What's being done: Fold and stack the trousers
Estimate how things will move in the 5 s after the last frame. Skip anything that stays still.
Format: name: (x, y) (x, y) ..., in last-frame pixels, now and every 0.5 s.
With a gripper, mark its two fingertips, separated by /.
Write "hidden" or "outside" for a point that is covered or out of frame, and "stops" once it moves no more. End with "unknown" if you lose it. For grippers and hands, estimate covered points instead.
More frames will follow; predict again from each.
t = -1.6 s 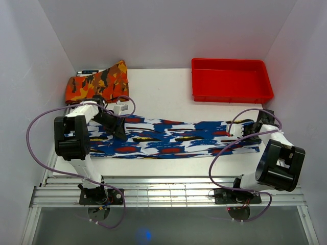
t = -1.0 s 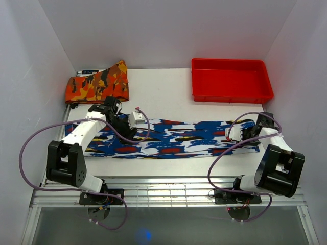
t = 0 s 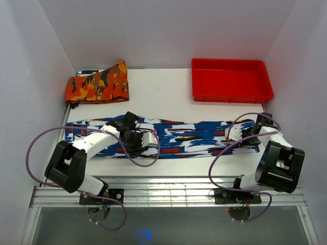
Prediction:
robot's left gripper: (140, 149)/(140, 155) (140, 153)/(140, 153) (141, 142)/(141, 142) (140, 140)/(140, 140) (140, 138)/(140, 138) (139, 136)/(139, 136) (137, 131)/(137, 131) (132, 130)/(132, 130) (131, 127)/(131, 127) (127, 129)/(127, 129) (127, 141)/(127, 141)
robot's right gripper: (247, 142)/(247, 140) (248, 143)/(248, 138) (249, 140)/(250, 135) (251, 141)/(251, 136) (254, 144)/(254, 139) (254, 144)/(254, 143) (255, 136)/(255, 136) (252, 140)/(252, 140) (253, 131)/(253, 131) (247, 146)/(247, 146) (250, 138)/(250, 138)

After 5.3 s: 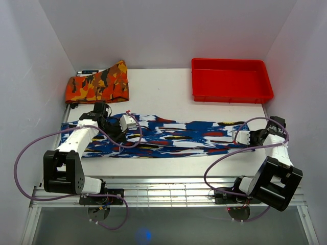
robot's left gripper: (126, 141)/(126, 141) (124, 140)/(127, 147) (123, 129)/(130, 138) (113, 123)/(123, 125) (110, 123)/(120, 124) (109, 124)/(119, 125) (104, 130)/(115, 127) stops
robot's right gripper: (256, 139)/(256, 139) (258, 144)/(259, 139) (253, 132)/(259, 129) (245, 142)/(250, 142) (243, 143)/(249, 144) (245, 142)/(250, 143) (248, 141)/(248, 141) (251, 139)/(251, 139) (253, 144)/(253, 144) (257, 142)/(257, 142) (254, 147)/(255, 147)

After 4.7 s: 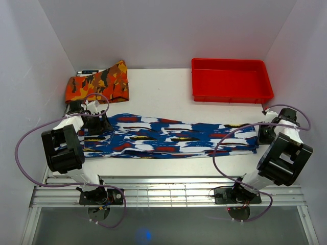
blue patterned trousers: (157, 137) (158, 137) (159, 137) (163, 137) (175, 132) (178, 132) stops
robot's left gripper: (102, 133)/(113, 130) (102, 124)/(113, 122) (78, 125)/(91, 124) (94, 142)/(104, 142) (91, 129)/(102, 126) (82, 138)/(90, 132) (88, 137)/(93, 131) (89, 137)/(94, 131) (94, 139)/(99, 133) (98, 130)/(98, 129) (95, 122)/(95, 122)
robot's right gripper: (257, 143)/(257, 143) (255, 147)/(255, 147) (252, 140)/(269, 141) (234, 132)/(244, 130) (240, 137)/(248, 135) (242, 137)/(250, 134) (246, 136)/(254, 132) (247, 135)/(255, 131) stops

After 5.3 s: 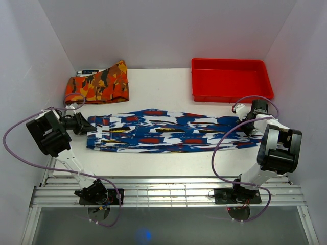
robot's left gripper: (95, 130)/(96, 129) (83, 114)/(89, 116) (130, 140)/(131, 145) (130, 147)/(130, 147) (130, 147)/(130, 147) (129, 147)/(129, 147) (124, 145)/(124, 145) (124, 141)/(125, 145) (123, 142)/(124, 145) (123, 145)/(124, 149) (123, 146)/(123, 146)
robot's right gripper: (249, 135)/(255, 131) (249, 135)/(255, 131) (244, 131)/(252, 125) (207, 141)/(208, 136) (197, 144)/(197, 140) (198, 144)/(198, 144) (196, 140)/(196, 140) (196, 146)/(196, 141) stops

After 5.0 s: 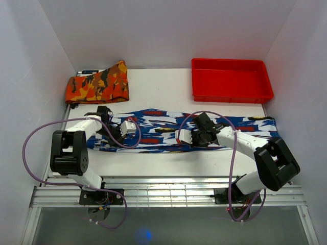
blue patterned trousers: (180, 132) (180, 132) (180, 132) (179, 136) (175, 138) (170, 139) (167, 140) stops
robot's left gripper: (123, 146)/(123, 146) (123, 147)/(123, 147) (122, 147)/(122, 147) (120, 149)/(120, 149) (120, 159)/(120, 159) (108, 139)/(112, 147) (127, 98)/(134, 104) (141, 113)/(143, 114) (140, 112)/(140, 112) (137, 113)/(137, 113) (108, 93)/(118, 102)
robot's right gripper: (196, 144)/(196, 143) (198, 143)/(198, 143) (198, 141)/(198, 141) (198, 145)/(198, 145) (197, 154)/(197, 153) (186, 163)/(184, 154) (176, 142)/(178, 136) (183, 146)/(184, 141) (183, 146)/(184, 142) (183, 147)/(184, 142) (189, 143)/(195, 134)

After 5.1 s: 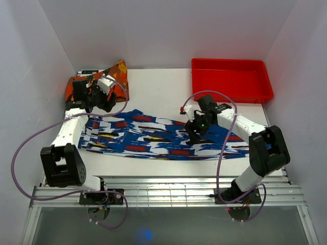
blue patterned trousers: (166, 139) (166, 139) (164, 140) (162, 139) (161, 139) (147, 138) (141, 138) (136, 138) (134, 139) stops
robot's left gripper: (106, 96)/(117, 104) (93, 137)/(101, 135) (89, 140)/(97, 136) (87, 139)/(96, 136) (89, 138)/(98, 135) (89, 133)/(101, 132) (92, 137)/(103, 135) (91, 135)/(103, 132) (92, 133)/(103, 131) (121, 126)/(129, 129) (136, 134)/(147, 134)
robot's right gripper: (191, 141)/(196, 133) (203, 138)/(210, 134) (247, 136)/(258, 134) (259, 151)/(268, 152) (256, 138)/(257, 138) (205, 129)/(205, 128) (166, 135)/(167, 134) (154, 141)/(155, 141) (144, 141)/(147, 140) (163, 121)/(169, 117) (190, 125)/(196, 121)

